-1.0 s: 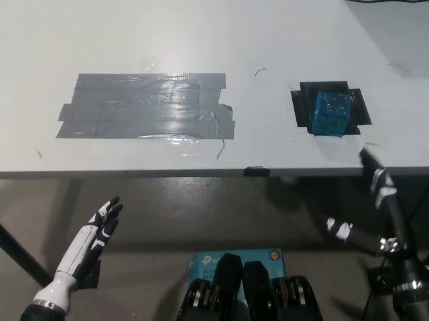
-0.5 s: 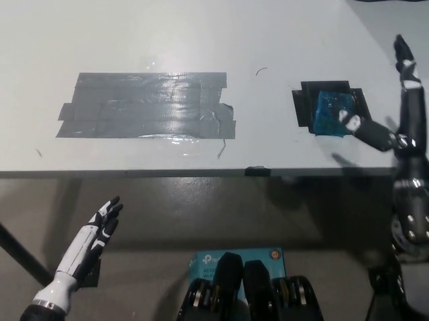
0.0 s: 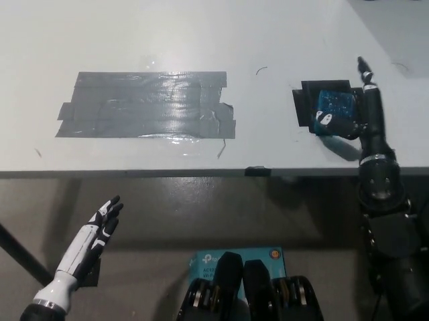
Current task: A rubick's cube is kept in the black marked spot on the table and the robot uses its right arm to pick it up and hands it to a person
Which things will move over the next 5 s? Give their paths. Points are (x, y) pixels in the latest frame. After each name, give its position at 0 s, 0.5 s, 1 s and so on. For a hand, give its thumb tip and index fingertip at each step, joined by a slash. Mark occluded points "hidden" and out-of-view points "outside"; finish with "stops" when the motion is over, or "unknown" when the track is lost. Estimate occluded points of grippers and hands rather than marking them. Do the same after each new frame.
blue Rubik's cube: (334, 113) (334, 113) (334, 110) (331, 109) (333, 102) (347, 61) (351, 8) (320, 14) (276, 37) (258, 65) hidden
left robot hand: (116, 219)/(123, 205) (116, 219)/(123, 204) (117, 216)/(123, 202) (117, 212)/(124, 197) (118, 209)/(125, 194) (118, 208)/(125, 193) (121, 202)/(126, 187) (123, 202)/(127, 187) (123, 199)/(128, 185) (125, 196)/(130, 181) (126, 195)/(131, 179)
right robot hand: (314, 115)/(360, 58) (308, 124)/(349, 72) (311, 108)/(347, 72) (310, 92)/(330, 74) (312, 82)/(337, 61) (323, 40)/(351, 21) (324, 0)/(355, 0) (288, 0)/(315, 0) (251, 21)/(275, 0) (236, 59)/(265, 27) (240, 49)/(275, 15)
human hand: outside outside outside outside outside outside (249, 29)/(264, 74) (235, 72)/(254, 116) (245, 45)/(258, 79) (240, 57)/(242, 89) outside

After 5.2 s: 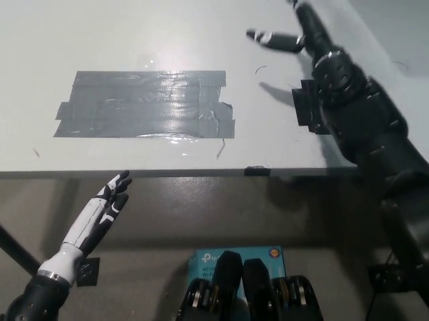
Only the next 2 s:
left robot hand: (126, 195)/(131, 179) (127, 198)/(131, 184) (128, 202)/(131, 189) (129, 208)/(131, 195) (129, 215)/(130, 201)
right robot hand: (247, 33)/(284, 0) (266, 78)/(311, 38) (302, 163)/(344, 112) (332, 197)/(371, 142) (337, 201)/(377, 151)

